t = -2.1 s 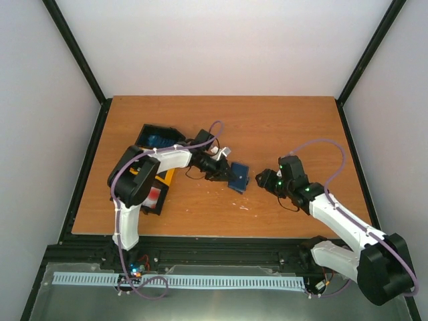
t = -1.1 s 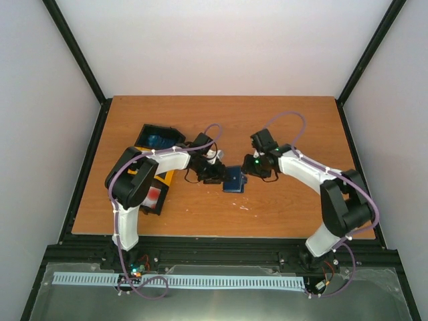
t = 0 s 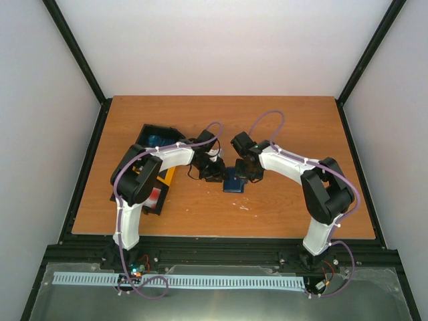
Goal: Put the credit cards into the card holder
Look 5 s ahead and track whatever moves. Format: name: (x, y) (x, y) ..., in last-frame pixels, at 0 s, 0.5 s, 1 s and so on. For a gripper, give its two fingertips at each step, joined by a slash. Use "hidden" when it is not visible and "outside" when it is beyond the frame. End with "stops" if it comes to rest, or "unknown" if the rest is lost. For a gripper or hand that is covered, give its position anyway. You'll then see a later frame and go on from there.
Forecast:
robot's left gripper: (222, 182)/(228, 180) (226, 181)/(231, 179) (226, 181)/(231, 180) (227, 179)/(232, 178) stops

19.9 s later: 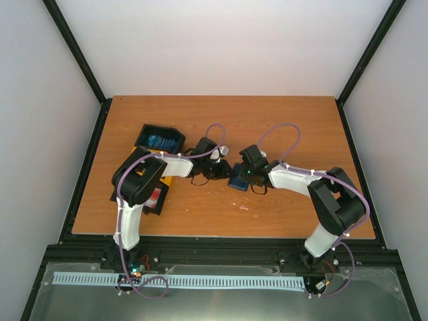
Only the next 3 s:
robot's left gripper: (231, 179)/(233, 178) (231, 179)/(233, 178) (231, 179)/(233, 178) (231, 179)/(233, 178) (231, 179)/(233, 178) (215, 178)/(224, 177) (185, 146)/(207, 147)
robot's right gripper: (244, 174)/(246, 175) (242, 173)/(244, 174) (242, 174)/(243, 175) (241, 175)/(243, 176) (241, 173)/(242, 173) (251, 153)/(256, 155) (288, 161)/(307, 169)

